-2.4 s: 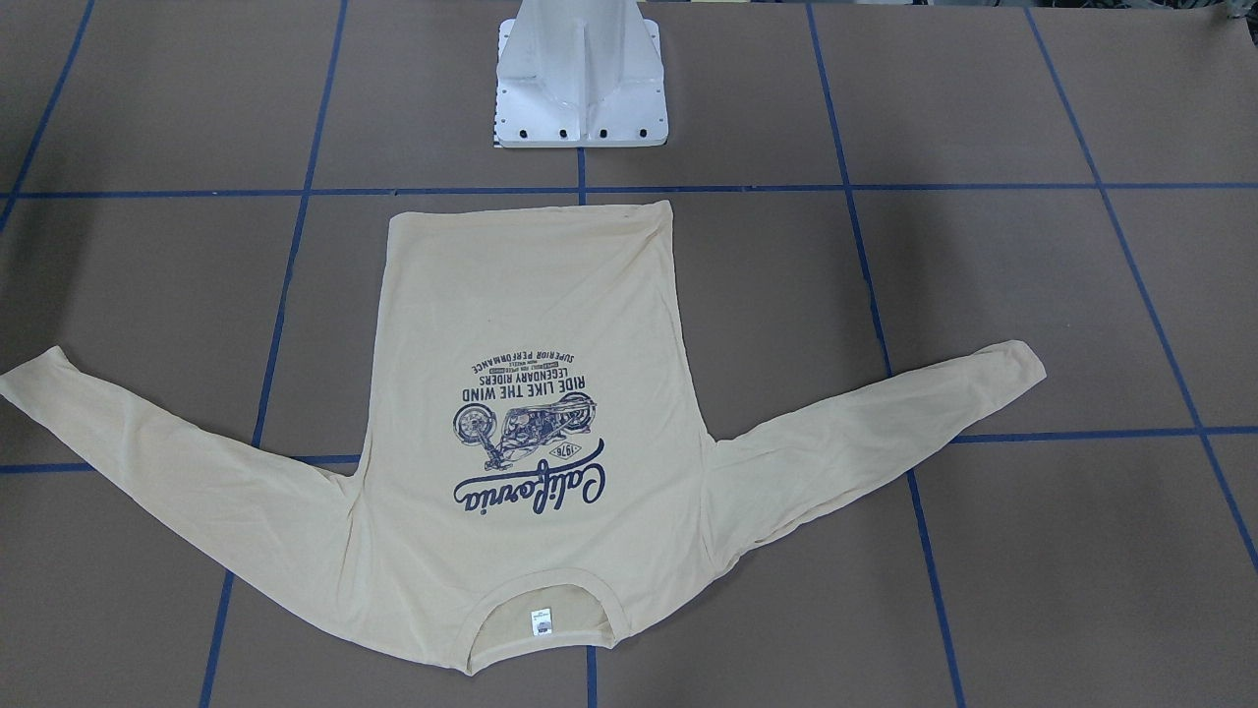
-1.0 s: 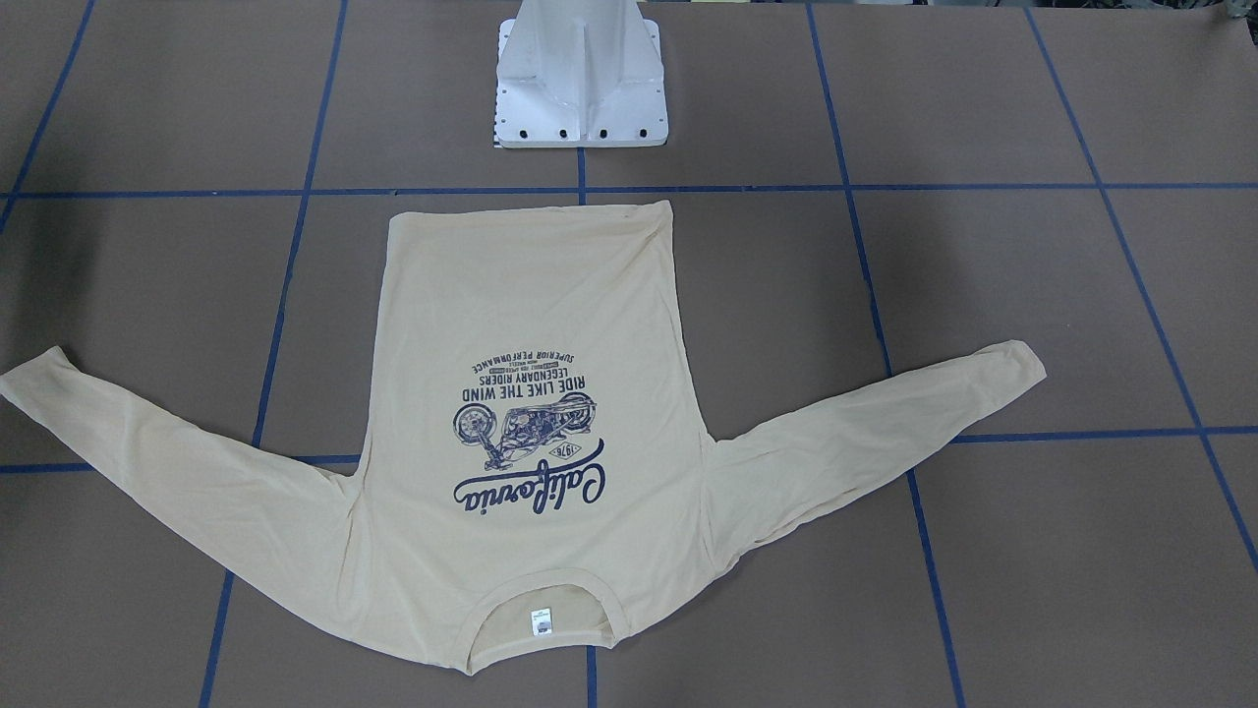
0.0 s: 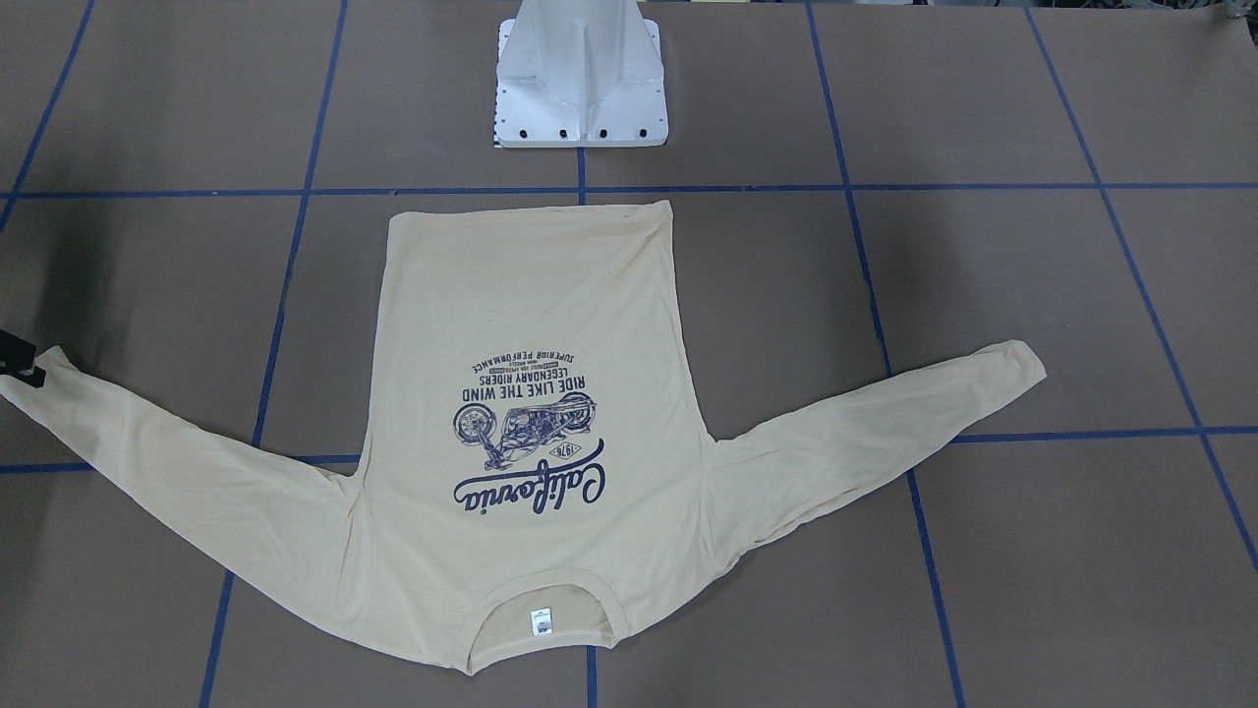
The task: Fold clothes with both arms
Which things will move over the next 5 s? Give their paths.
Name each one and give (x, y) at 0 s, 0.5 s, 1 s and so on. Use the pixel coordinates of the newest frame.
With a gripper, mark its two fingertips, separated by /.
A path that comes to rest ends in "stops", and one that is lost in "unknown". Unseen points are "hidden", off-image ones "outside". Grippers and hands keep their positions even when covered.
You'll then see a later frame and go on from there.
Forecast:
cream long-sleeve printed shirt: (529, 450) (529, 450) (529, 450) (529, 450) (529, 450) (529, 450) (530, 450) (536, 450) (542, 450) (553, 449) (567, 446)
robot's right gripper: (40, 381)/outside (60, 375)/outside (57, 373)/outside (54, 372)/outside (48, 371)/outside (40, 373)/(9, 377) (34, 381)/(33, 381) (57, 375)/(56, 375) (131, 386)/(131, 386) (295, 399)/(294, 399) (437, 432)/(436, 432)

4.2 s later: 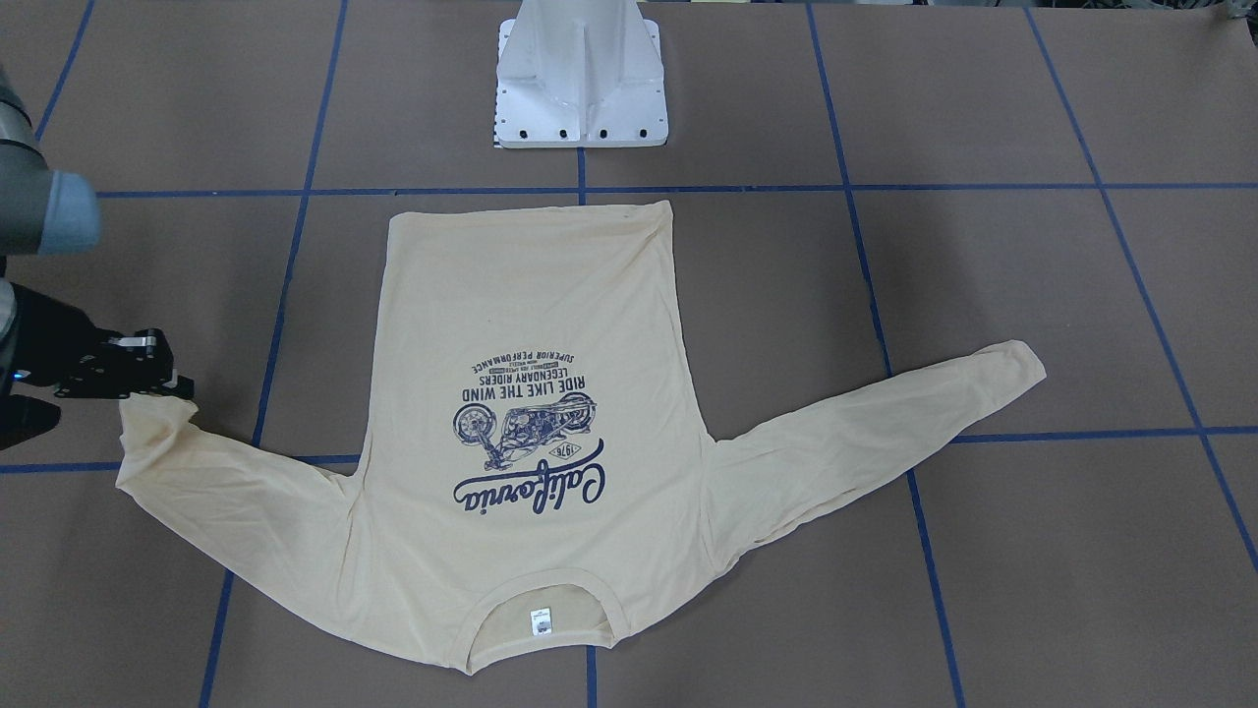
cream long-sleeve printed shirt: (544, 450) (559, 448) (573, 445) (584, 442) stops
robot's left gripper: outside outside outside outside outside outside outside outside/(1219, 316) (1160, 334)/(1090, 330) (1084, 358)/(1019, 359) (1075, 376)/(1014, 378)
robot's right gripper: (191, 392)/(190, 392) (352, 407)/(352, 407) (500, 451)/(500, 451) (623, 465)/(622, 465) (677, 452)/(677, 452) (700, 432)/(679, 437) (724, 423)/(646, 440) (669, 416)/(585, 426) (515, 383)/(429, 393) (415, 360)/(323, 367) (386, 350)/(294, 359)

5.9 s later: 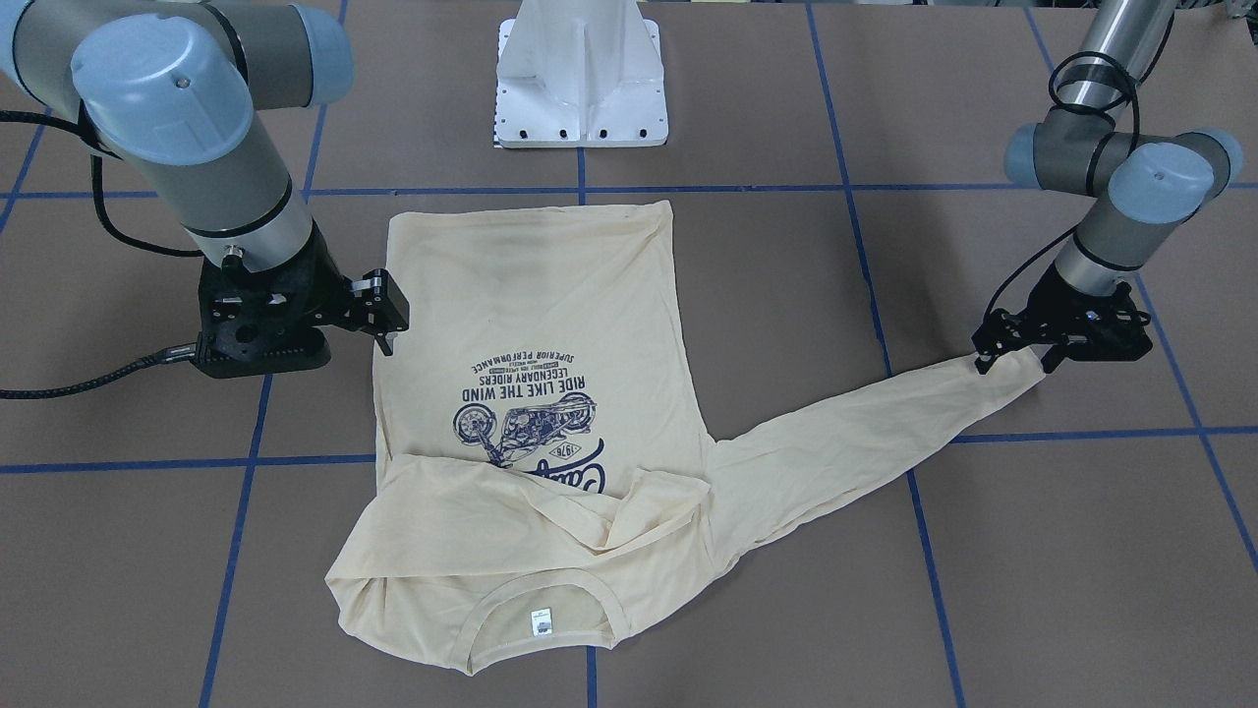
cream long-sleeve printed shirt: (586, 441) (586, 441) (586, 441) (586, 441) (581, 441) (577, 442) (568, 442) (556, 442) (550, 442) stops
robot's left gripper: (1040, 370)/(979, 370) (1045, 363)/(985, 364) (1037, 364)/(990, 365) (1022, 364)/(994, 364) (1003, 355)/(1001, 355) (951, 335)/(950, 335) (844, 383)/(842, 383) (739, 385)/(737, 384) (584, 401)/(581, 401) (532, 440)/(530, 440) (486, 455)/(484, 454)
robot's right gripper: (387, 350)/(294, 359) (392, 345)/(300, 355) (392, 344)/(300, 354) (390, 344)/(299, 354) (388, 345)/(297, 354) (371, 341)/(280, 349) (325, 325)/(236, 330) (298, 319)/(209, 321) stops

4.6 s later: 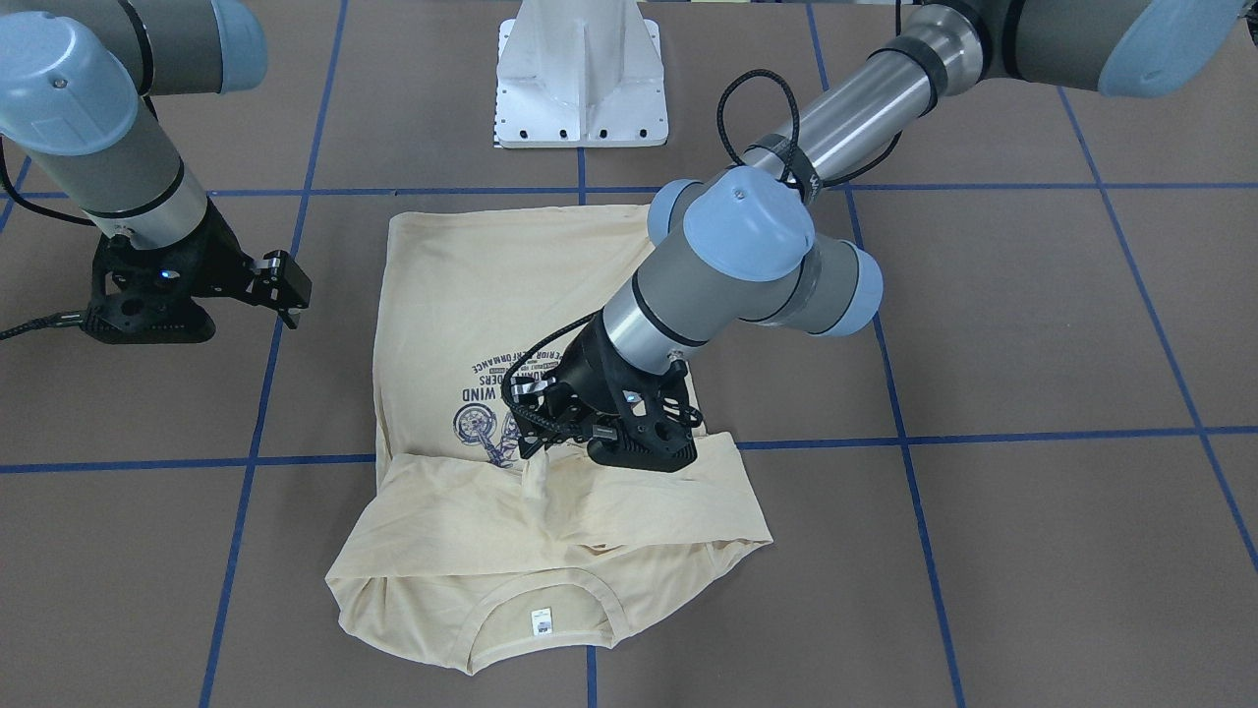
robot's left gripper: (527, 451)/(524, 451) (469, 450)/(466, 450) (432, 432)/(389, 420) (442, 428)/(362, 405) (532, 389)/(456, 371) (666, 300)/(596, 289) (711, 271)/(647, 262) (703, 254)/(642, 247) (695, 242)/(633, 234) stops
robot's right gripper: (294, 322)/(205, 323) (297, 324)/(209, 326) (295, 326)/(206, 327) (292, 325)/(203, 327) (333, 313)/(249, 316) (392, 273)/(320, 278) (426, 245)/(362, 249) (441, 217)/(381, 217) (425, 219)/(367, 215) (431, 216)/(377, 213) (429, 215)/(387, 213)

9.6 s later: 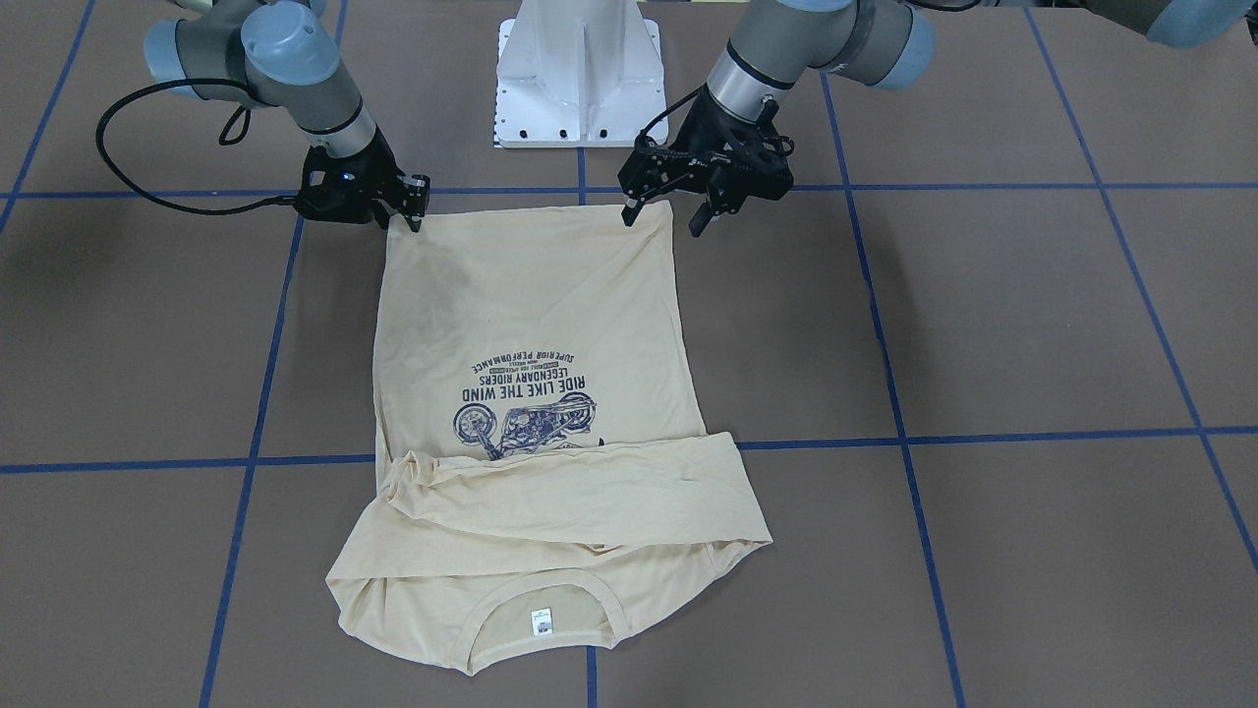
robot's left gripper: (689, 234)/(627, 224) (689, 234)/(627, 224) (694, 235)/(633, 226) (696, 213)/(639, 215) (685, 193)/(634, 198) (678, 198)/(632, 203) (679, 206)/(633, 211) (676, 209)/(633, 214) stops

